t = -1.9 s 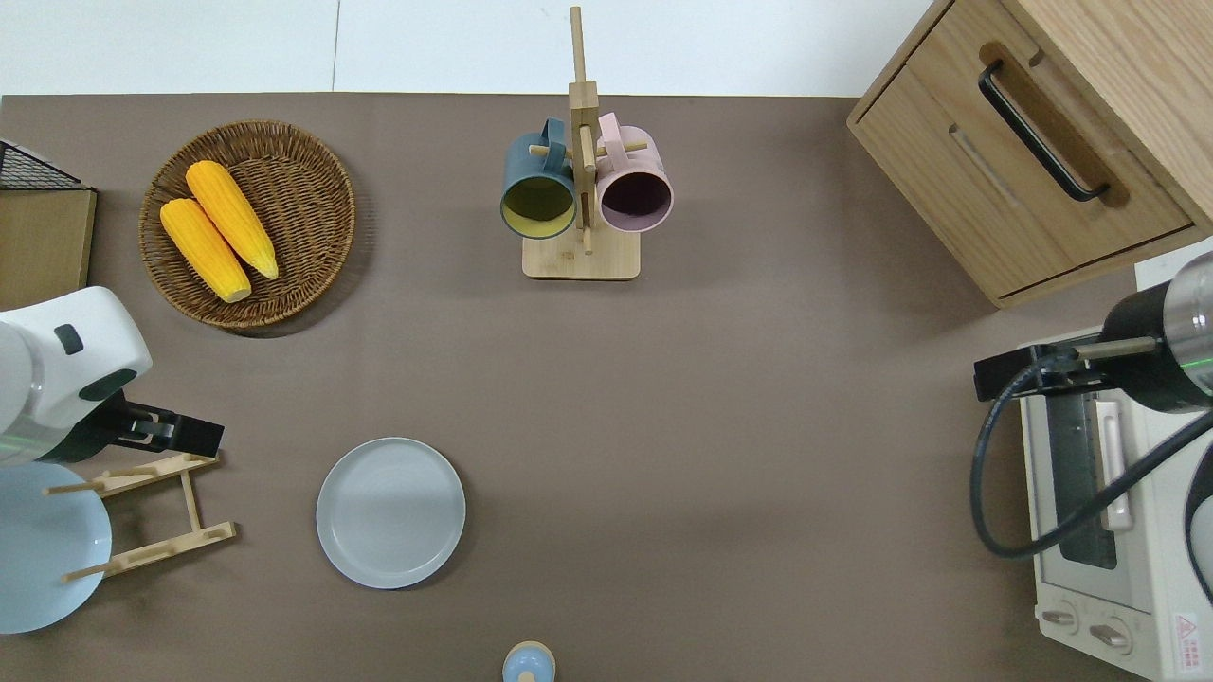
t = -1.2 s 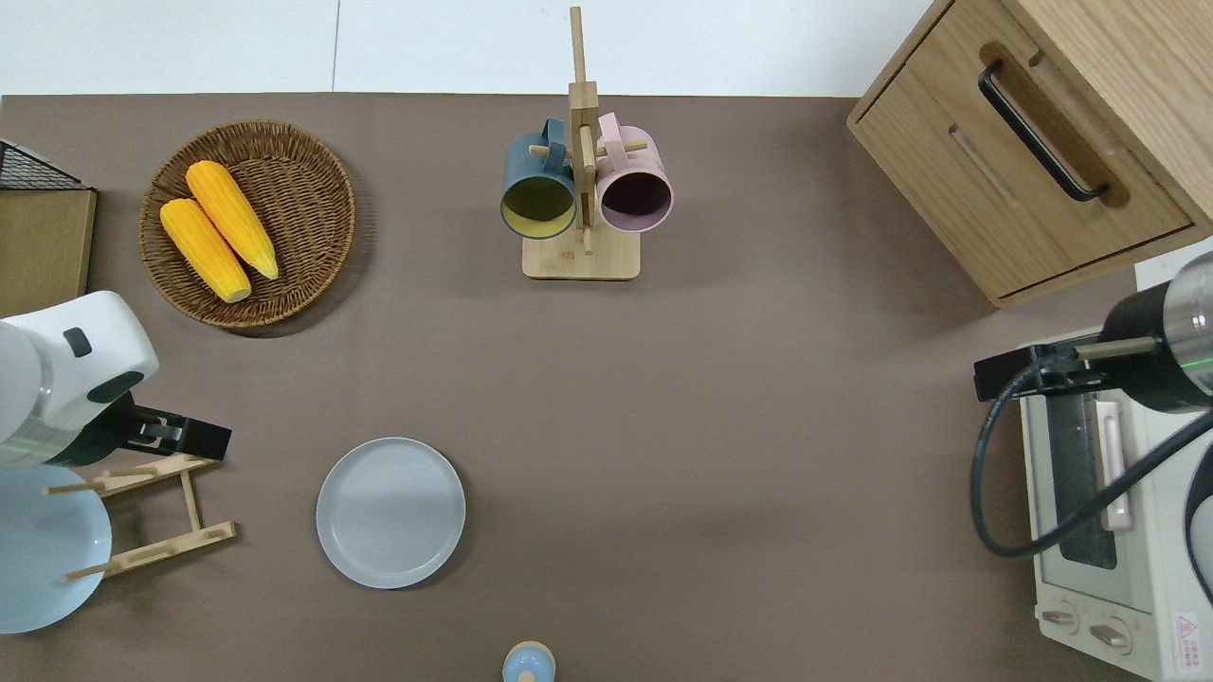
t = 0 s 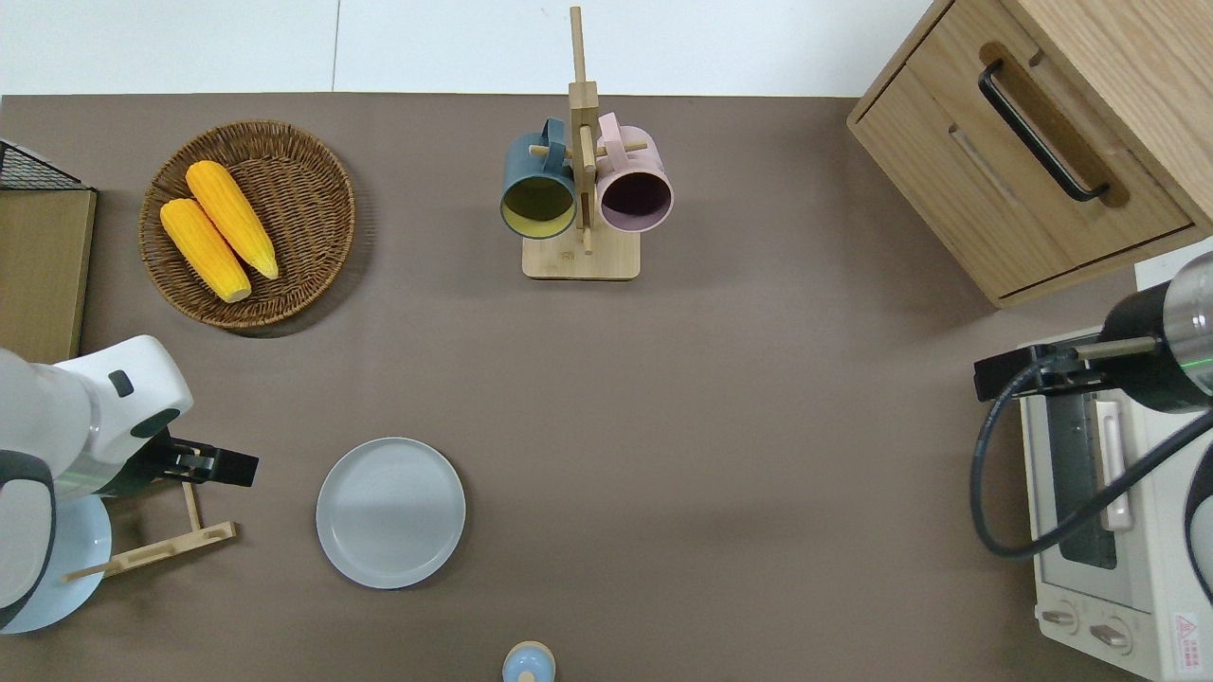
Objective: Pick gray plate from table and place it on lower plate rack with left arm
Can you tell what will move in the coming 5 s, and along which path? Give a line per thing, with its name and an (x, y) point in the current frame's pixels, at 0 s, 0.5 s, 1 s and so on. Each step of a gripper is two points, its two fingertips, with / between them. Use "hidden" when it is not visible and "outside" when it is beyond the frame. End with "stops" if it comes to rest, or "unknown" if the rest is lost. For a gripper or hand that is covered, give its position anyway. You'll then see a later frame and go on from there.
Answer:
robot's left gripper: (248, 475)/(163, 464) (274, 487)/(195, 478) (295, 503)/(220, 494) (323, 517)/(253, 509) (342, 522)/(275, 513) (347, 519)/(281, 510) (354, 516)/(290, 508) (355, 513)/(296, 506) (339, 509)/(331, 508) (332, 507)/(332, 507) (307, 501)/(307, 501)

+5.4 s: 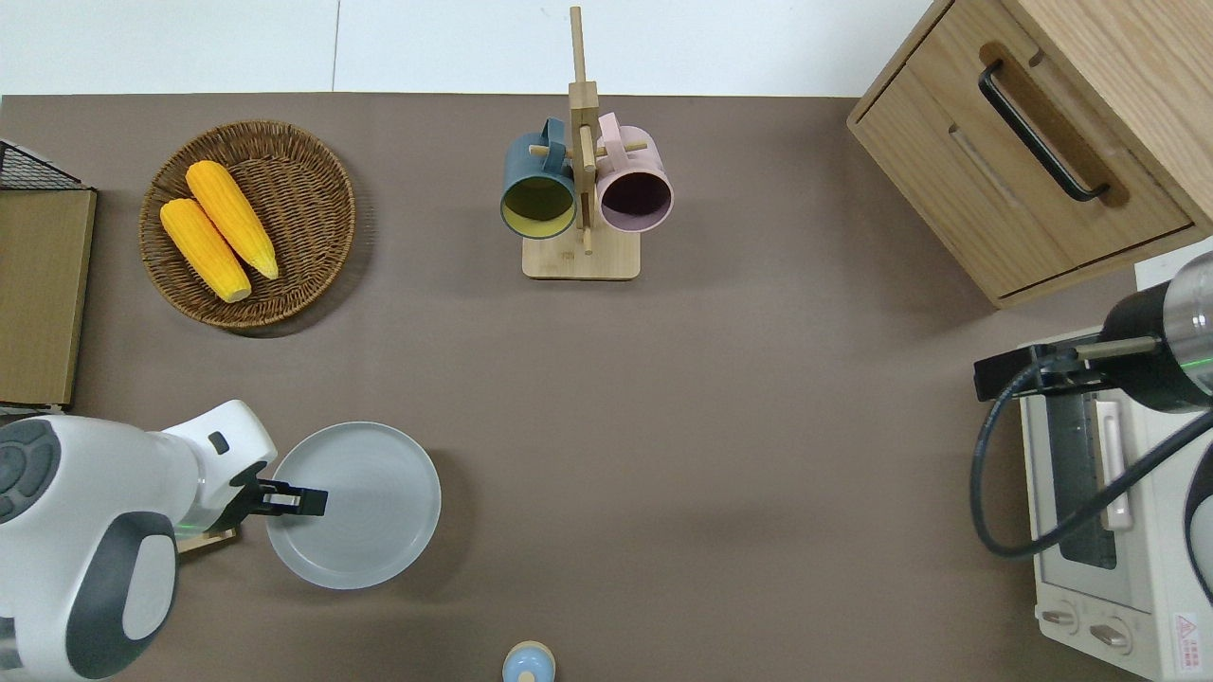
gray plate: (354, 506) (307, 496) (258, 489) (205, 503) (130, 522) (45, 528) (10, 525) (22, 526) (48, 524) (78, 519) hidden
robot's left gripper: (290, 502)/(290, 502) (241, 490)/(241, 490) (186, 487)/(186, 487) (135, 496)/(135, 496) (39, 524)/(39, 524) outside outside outside outside outside outside

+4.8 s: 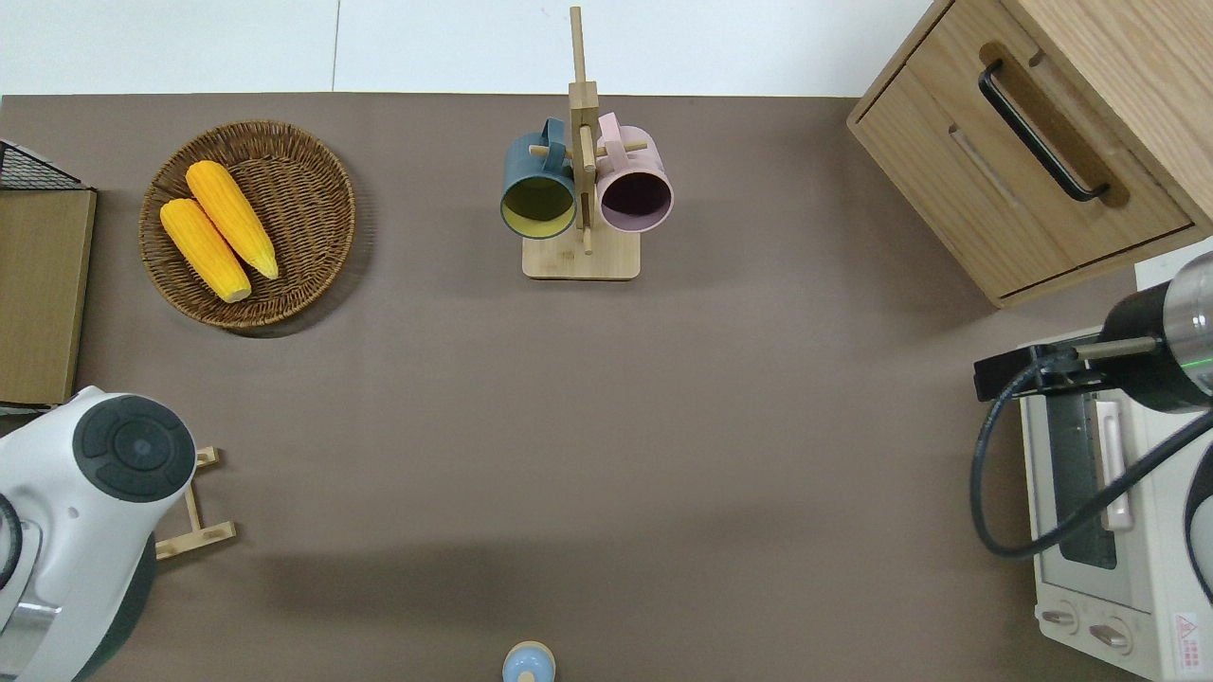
robot's left gripper: outside outside outside (10, 542)/(10, 542) (10, 544)/(10, 544) outside outside outside outside (7, 547)/(7, 547) (29, 537)/(29, 537)

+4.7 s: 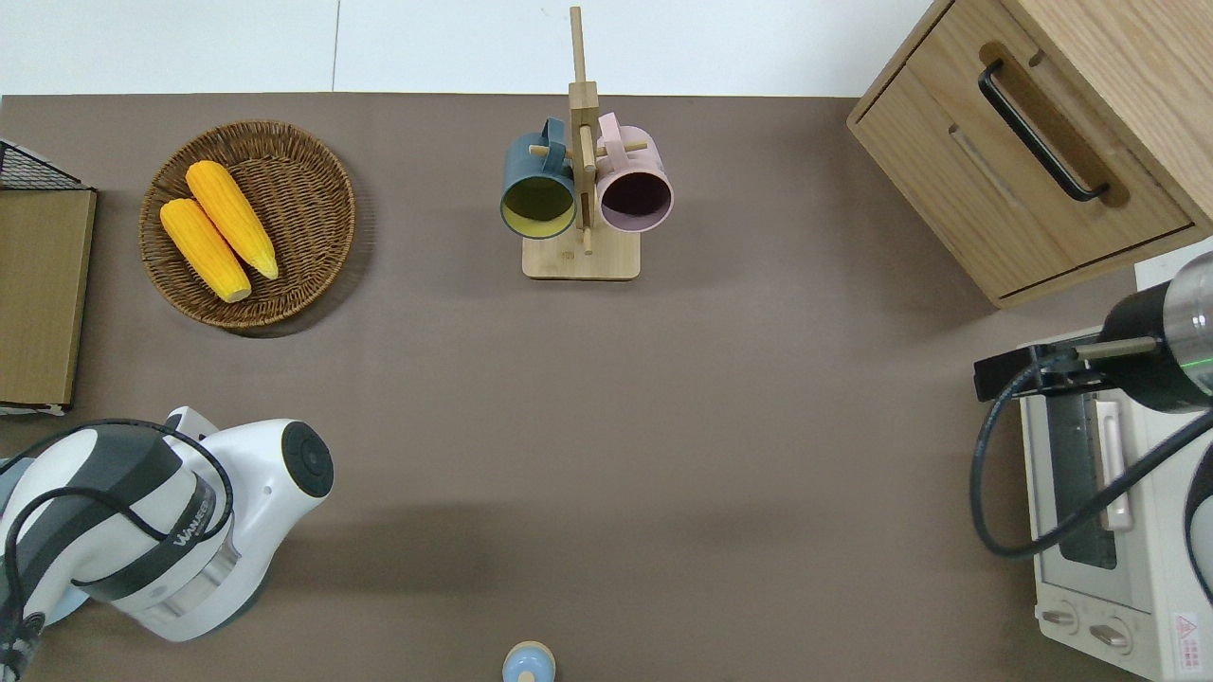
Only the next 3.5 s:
robot's left gripper: (12, 545)/(12, 545) (39, 531)/(39, 531) (60, 523)/(27, 533) (104, 512)/(12, 537) (147, 499)/(55, 519) (173, 470)/(74, 484) (175, 454)/(73, 470) (235, 427)/(134, 447)

